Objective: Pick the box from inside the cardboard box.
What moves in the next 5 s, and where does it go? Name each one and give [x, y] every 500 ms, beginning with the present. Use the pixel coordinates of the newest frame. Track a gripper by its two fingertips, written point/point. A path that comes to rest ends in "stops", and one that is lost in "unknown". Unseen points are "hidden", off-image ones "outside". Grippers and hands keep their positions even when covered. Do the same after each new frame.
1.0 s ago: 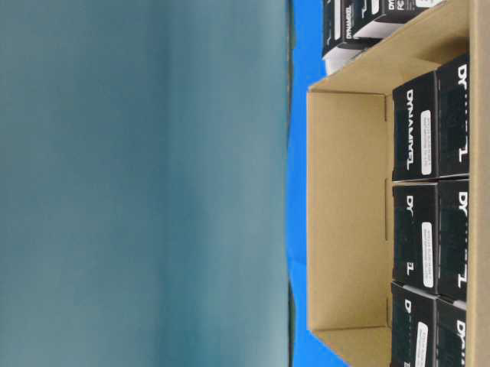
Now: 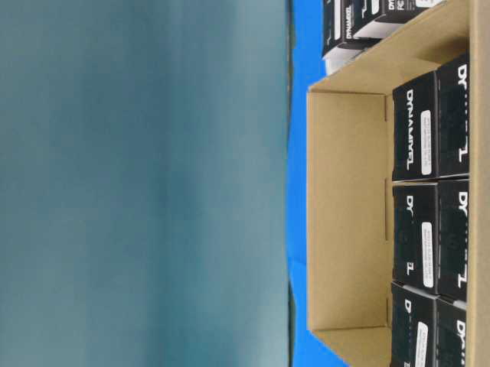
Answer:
black Dynamixel box: [433, 130] [433, 130] [433, 130] [433, 130] [433, 130] [433, 130] [426, 132] [413, 135] [409, 136] [409, 136] [394, 134]
black robot gripper: outside [179, 48]/[174, 48] [271, 98]/[265, 100] [317, 114]/[306, 118] [387, 129]/[341, 148] [418, 137]/[365, 153] [431, 127]/[381, 141] [419, 132]/[379, 140] [420, 135]/[376, 143] [433, 137]/[388, 145] [410, 133]/[372, 141]

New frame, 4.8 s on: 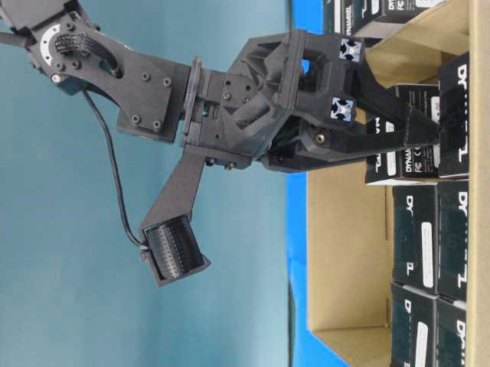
black Dynamixel box: [413, 135] [351, 119] [219, 49] hidden hidden hidden hidden hidden hidden hidden hidden
black robot gripper: [439, 134]/[398, 142] [358, 115]/[326, 125] [222, 33]/[201, 53] outside outside outside outside outside outside outside outside

